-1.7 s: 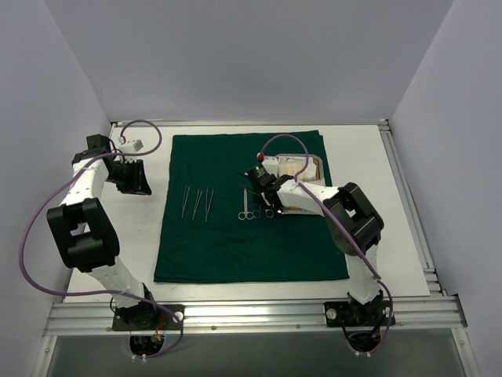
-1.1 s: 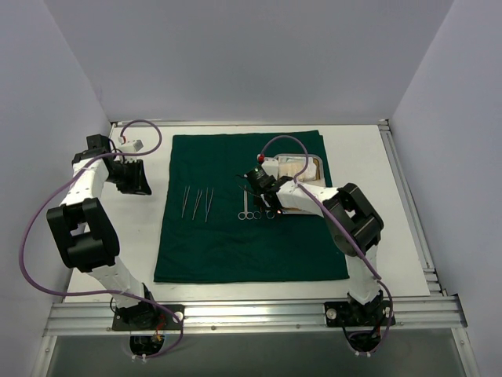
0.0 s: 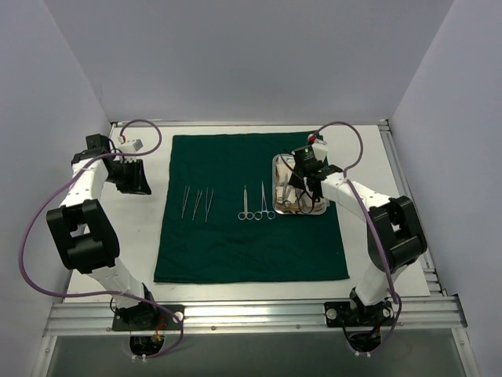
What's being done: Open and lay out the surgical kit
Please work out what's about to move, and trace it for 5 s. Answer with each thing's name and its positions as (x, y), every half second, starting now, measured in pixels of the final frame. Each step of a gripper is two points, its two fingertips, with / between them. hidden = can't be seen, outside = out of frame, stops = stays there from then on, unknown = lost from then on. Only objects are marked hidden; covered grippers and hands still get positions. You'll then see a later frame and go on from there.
steel scissors: (285, 193) (285, 193) (286, 193) (287, 192) (284, 191) (251, 199) (229, 205) stops
robot's right gripper: (294, 181)/(300, 183) (288, 189)/(295, 191) (287, 191)/(292, 192) (288, 191)/(291, 192) (288, 188)/(291, 189) (240, 183)/(243, 183) (228, 203)/(231, 203) (227, 202)/(230, 203) (225, 202)/(232, 202) (270, 169)/(276, 170) (282, 188)/(288, 189)

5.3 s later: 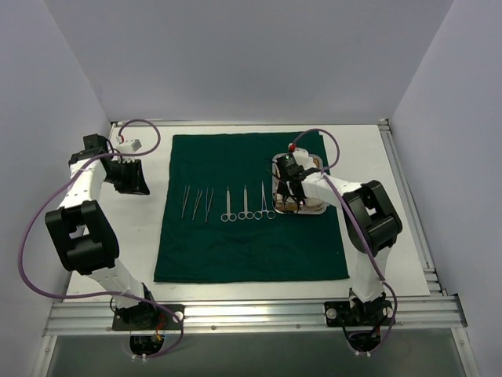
small steel scissors: (285, 189) (274, 181) (261, 171) (251, 165) (247, 164) stops
robot's right gripper: (283, 191)/(287, 192) (285, 190)/(288, 191) (271, 178)/(274, 178) (243, 154)/(246, 154) (245, 159)/(248, 159) (244, 164)/(247, 164) (242, 163)/(248, 163) (261, 152)/(267, 152) (297, 190)/(302, 190) (298, 192)/(301, 192) (299, 188)/(301, 188)

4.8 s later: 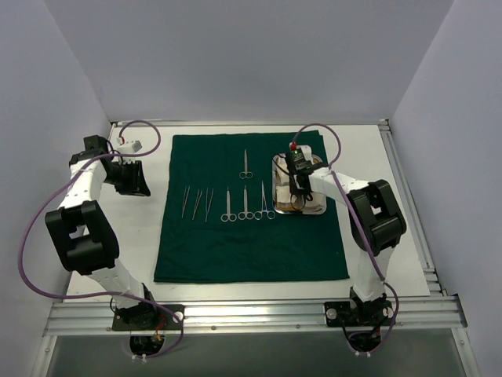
steel tweezers: (298, 195) (297, 188) (268, 181) (233, 175) (218, 186) (218, 199) stops
robot's left gripper: (146, 194)/(150, 193) (146, 194)/(150, 194) (158, 192)/(163, 192) (200, 192)/(206, 194) (176, 186)/(183, 187) (166, 190)/(174, 190) stops
robot's right gripper: (298, 191)/(300, 191) (297, 183)/(299, 183) (241, 170)/(243, 171) (219, 163)/(221, 163) (217, 177)/(219, 177) (222, 201)/(224, 201) (219, 199)/(221, 200) (219, 201)/(222, 201) (216, 200)/(222, 200) (226, 175)/(231, 176) (301, 187)/(304, 187)

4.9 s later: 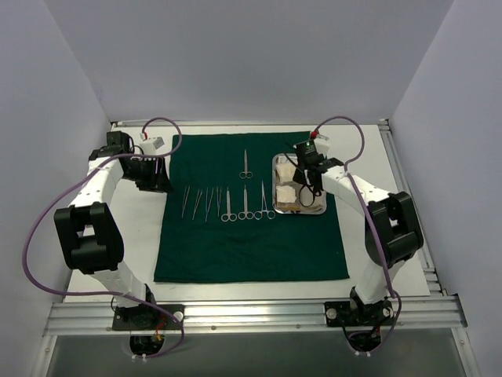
steel tweezers: (299, 196) (299, 196) (297, 193) hidden hidden (185, 196) (191, 202) stops
robot's left gripper: (165, 191)/(173, 191) (164, 191)/(172, 191) (164, 192)/(172, 192) (164, 190)/(172, 190) (161, 187)/(169, 187) (144, 195)/(152, 194) stops
robot's right gripper: (298, 178)/(302, 179) (301, 193)/(303, 194) (302, 191)/(303, 192) (286, 171)/(288, 172) (196, 181)/(198, 181) (180, 193)/(182, 193) (192, 202)/(194, 203) (193, 201)/(195, 202) (194, 199)/(196, 200) (194, 199)/(196, 200) (191, 196)/(194, 196)

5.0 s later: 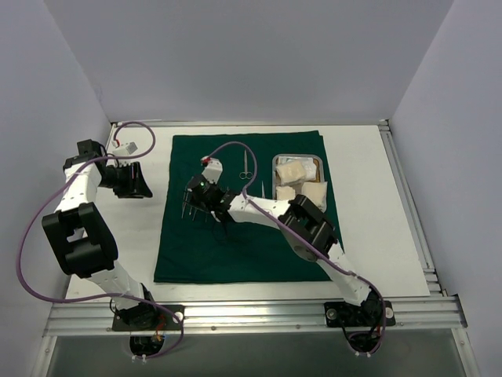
cream gauze packet: (314, 195) (314, 195) (314, 195) (313, 195) (313, 194) (313, 187) (299, 164) (248, 136) (210, 135) (200, 155) (197, 160)
robot's right gripper: (190, 194)/(194, 195) (268, 156)/(278, 157) (319, 186)/(329, 189) (316, 191)/(326, 194) (315, 193)/(323, 195) (318, 194)/(320, 194) (314, 167)/(317, 167) (255, 126)/(257, 127) (201, 138)/(203, 138) (200, 159)/(202, 159) (197, 155)/(208, 159)

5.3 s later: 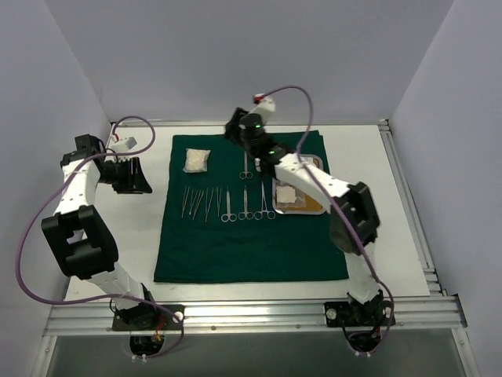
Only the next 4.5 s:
robot's right gripper: (228, 127)/(241, 131) (296, 157)/(304, 159) (298, 168)/(307, 170) (299, 173)/(301, 173) (301, 167)/(304, 168) (275, 163)/(286, 163) (279, 175)/(289, 174) (279, 176)/(287, 175) (282, 175)/(284, 174) (257, 163)/(258, 162)

